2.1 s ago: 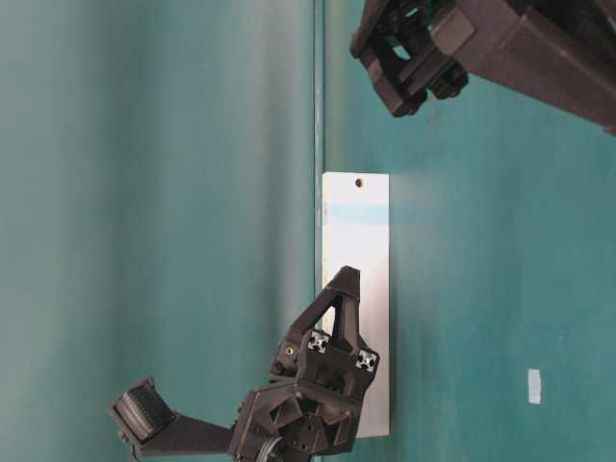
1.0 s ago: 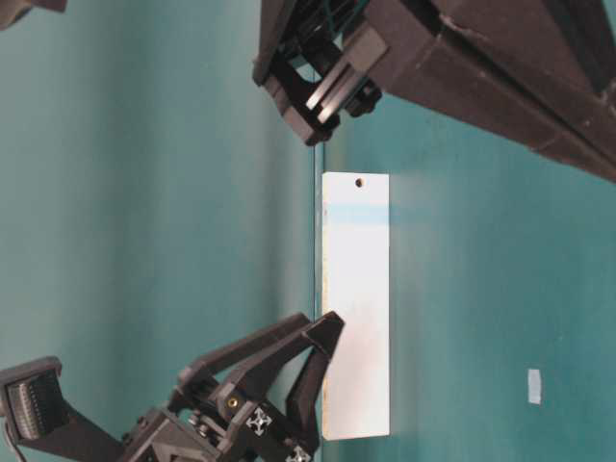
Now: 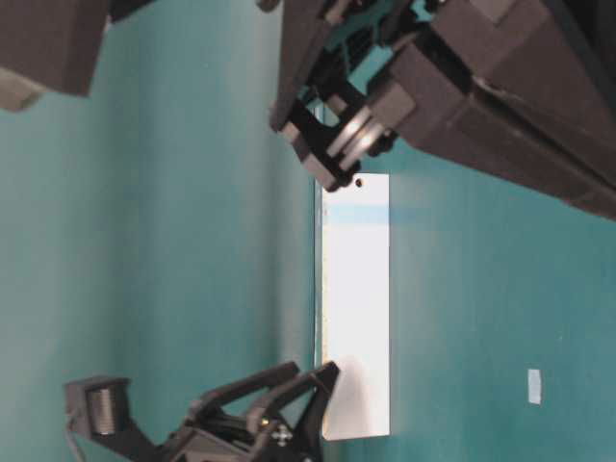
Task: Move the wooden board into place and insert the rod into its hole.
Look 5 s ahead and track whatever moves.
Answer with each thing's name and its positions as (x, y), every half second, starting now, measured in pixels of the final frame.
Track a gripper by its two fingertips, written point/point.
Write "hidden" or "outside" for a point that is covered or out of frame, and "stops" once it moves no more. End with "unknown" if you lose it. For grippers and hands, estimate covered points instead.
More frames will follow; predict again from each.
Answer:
white wooden board with blue stripe: (356, 305) (356, 305) (354, 303) (350, 298) (298, 306) (337, 266) (397, 216) (431, 191) (451, 196) (480, 198) (483, 199)
left gripper: (334, 366)/(295, 366) (370, 353)/(322, 355) (376, 345)/(326, 350) (367, 337)/(334, 343) (311, 346)/(282, 348) (354, 308)/(319, 313) (417, 261)/(376, 270) (453, 244)/(409, 254) (472, 260)/(431, 268) (503, 262)/(462, 269) (508, 261)/(466, 270)

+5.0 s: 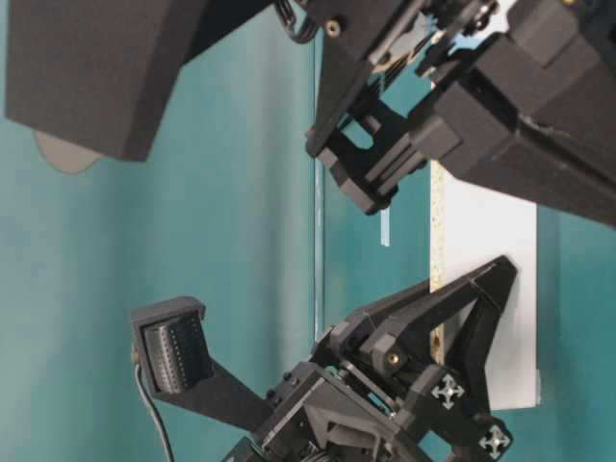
left gripper: (508, 261)/(466, 269) (526, 269)/(450, 279) (476, 325)/(412, 321) (409, 395)/(368, 371) (458, 361)/(410, 346) (527, 353)/(449, 346) (528, 349)/(450, 346) (524, 340)/(457, 337) stops

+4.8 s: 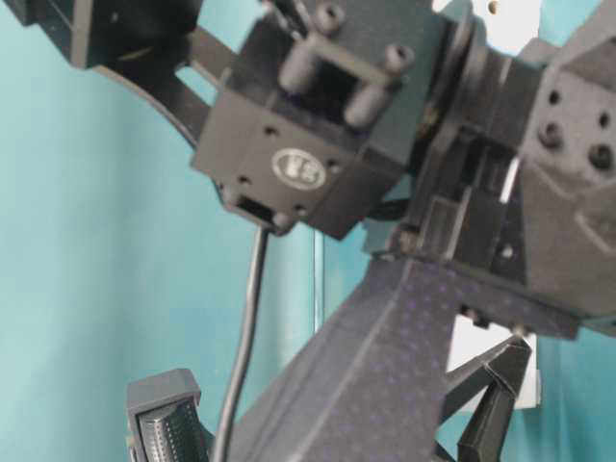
white wooden board with blue stripe: (484, 200) (484, 200) (484, 200) (484, 200) (483, 199) (483, 197) (480, 186) stops
short wooden rod: hidden hidden (493, 381) (344, 233) (304, 144) (295, 110) (290, 54) (329, 5) (376, 61) (398, 55) (420, 50)
left gripper: (524, 340)/(457, 337) (524, 340)/(457, 337) (524, 340)/(457, 337) (512, 338)/(461, 344) (524, 333)/(468, 344) (531, 327)/(471, 339) (527, 313)/(470, 325) stops
right gripper: outside outside (473, 450)/(498, 423) (319, 286)/(340, 266) (282, 189)/(300, 170) (264, 144)/(282, 130) (256, 75)/(273, 65) (297, 28)/(314, 19) (342, 81)/(358, 71) (365, 77)/(383, 67) (388, 73)/(407, 63)

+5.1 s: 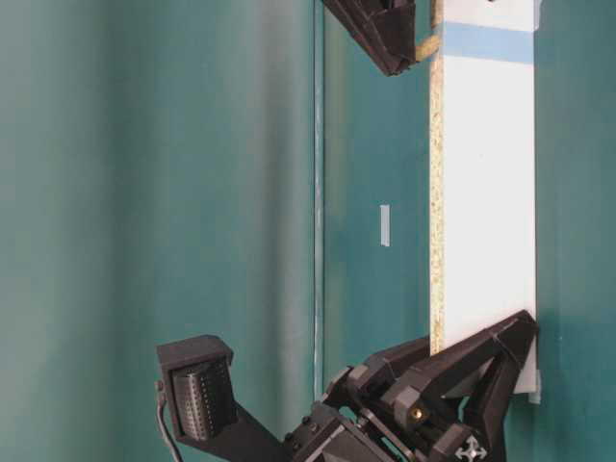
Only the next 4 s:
left gripper: (530, 315)/(472, 325) (530, 314)/(472, 325) (530, 314)/(472, 325) (530, 314)/(472, 325) (530, 314)/(472, 325) (530, 314)/(472, 325) (532, 318)/(466, 329) (516, 332)/(452, 334) (492, 343)/(442, 332)
right gripper: (393, 72)/(412, 63) (393, 47)/(412, 37) (407, 52)/(427, 40) (401, 50)/(425, 32) (394, 48)/(423, 24) (388, 46)/(420, 15) (349, 31)/(378, 6) (304, 17)/(332, 0) (282, 11)/(310, 0)

